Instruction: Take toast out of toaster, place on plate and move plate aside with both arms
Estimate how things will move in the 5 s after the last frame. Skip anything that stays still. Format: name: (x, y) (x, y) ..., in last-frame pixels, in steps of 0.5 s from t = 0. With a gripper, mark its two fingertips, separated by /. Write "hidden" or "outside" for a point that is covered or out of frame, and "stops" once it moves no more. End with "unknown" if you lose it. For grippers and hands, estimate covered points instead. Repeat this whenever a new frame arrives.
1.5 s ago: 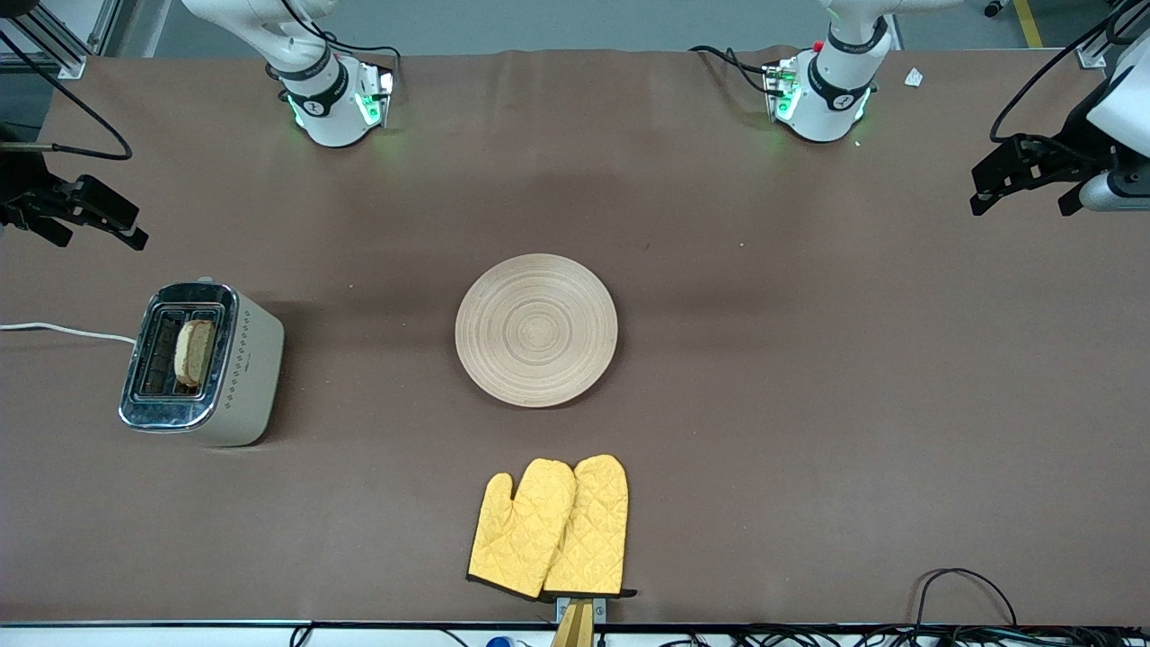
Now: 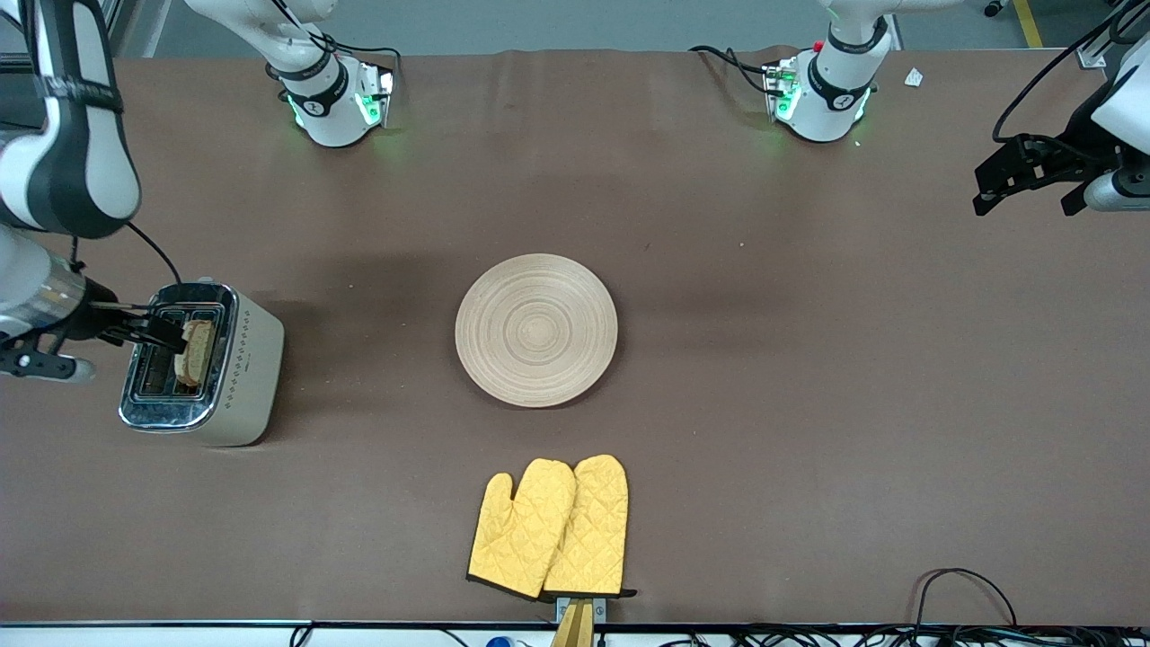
slice of toast: (192, 352) (192, 352) (192, 352) (186, 349) (192, 332) (296, 330) (431, 313) (548, 296) (536, 319) (503, 331) (497, 332)
robot's left gripper: (980, 209)/(1060, 210) (977, 213)/(1057, 213) (979, 213)/(1060, 214) (980, 214)/(1061, 214) (977, 217)/(1058, 218) (975, 221)/(1055, 222) (970, 227)/(1048, 228) (947, 266)/(1021, 268) (876, 320)/(940, 326) (811, 361)/(864, 372) (769, 372)/(812, 382)
robot's right gripper: (123, 341)/(180, 348) (156, 348)/(206, 354) (174, 351)/(202, 354) (178, 346)/(185, 347) (140, 316)/(145, 316) (267, 329)/(271, 329) (417, 311)/(421, 311) (536, 285)/(539, 286) (520, 312)/(523, 312) (470, 329)/(475, 329) (429, 336)/(461, 336)

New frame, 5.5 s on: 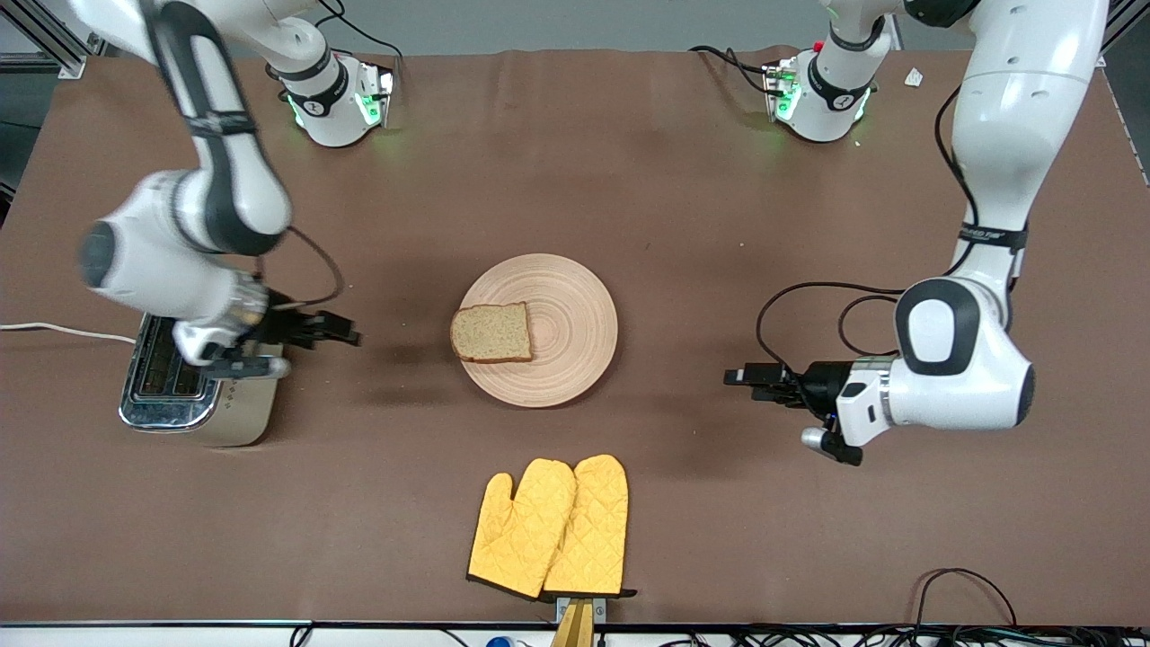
slice of toast: (492, 332) (492, 332) (492, 332) (492, 332) (493, 329) (495, 320) (509, 334) (584, 392) (751, 399) (795, 394) (821, 396)
round wooden plate: (535, 331) (535, 331) (535, 331) (535, 331) (536, 330) (537, 328) (549, 345) (632, 399) (798, 402) (839, 395) (863, 394)
robot's left gripper: (724, 377)/(750, 392) (682, 370)/(699, 386) (656, 354)/(668, 367) (610, 340)/(620, 352) (602, 335)/(610, 344) (601, 338)/(604, 341) (611, 355)/(613, 357) (714, 397)/(715, 399) (874, 393)/(873, 394) (931, 371)/(931, 372) (929, 381)/(929, 382)
robot's right gripper: (310, 343)/(353, 340) (142, 326)/(198, 323) (11, 249)/(90, 246) (22, 250)/(102, 244) (31, 250)/(111, 244) (27, 243)/(108, 239) outside/(86, 230) stops

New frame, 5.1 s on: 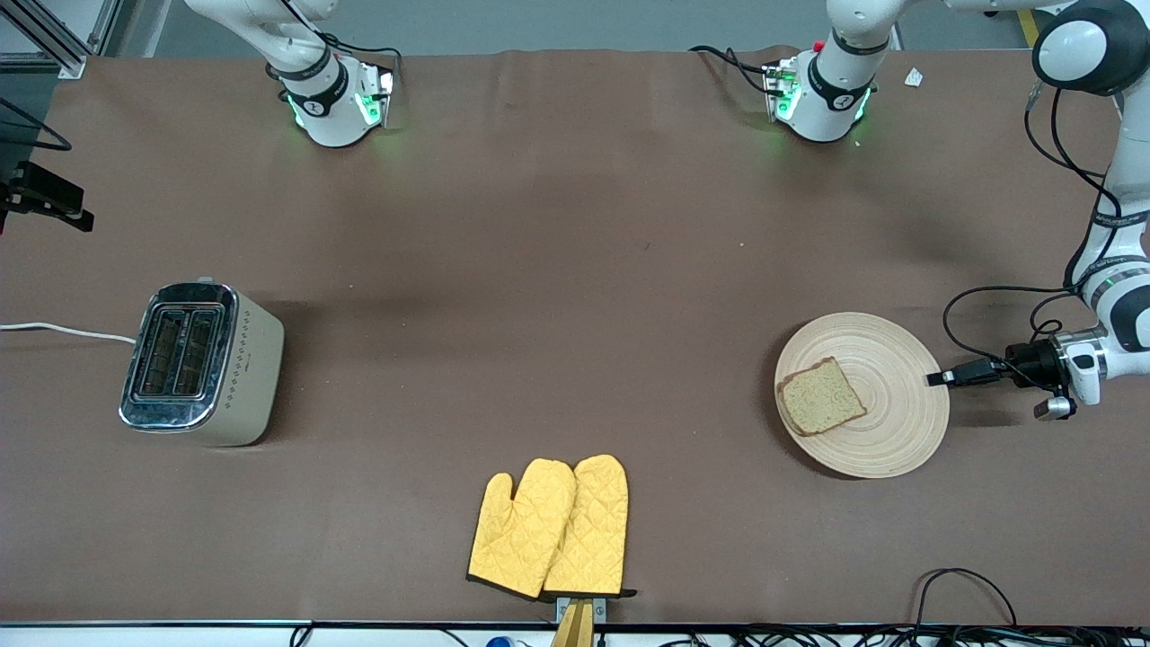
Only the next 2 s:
robot's left gripper: (930, 382)/(930, 383) (978, 384)/(984, 390) (1014, 392)/(1034, 393) (933, 359)/(991, 357) (931, 294)/(1009, 295)
robot's right gripper: (4, 227)/(88, 224) (2, 225)/(85, 221) outside/(74, 218) outside/(71, 229) outside/(63, 244)

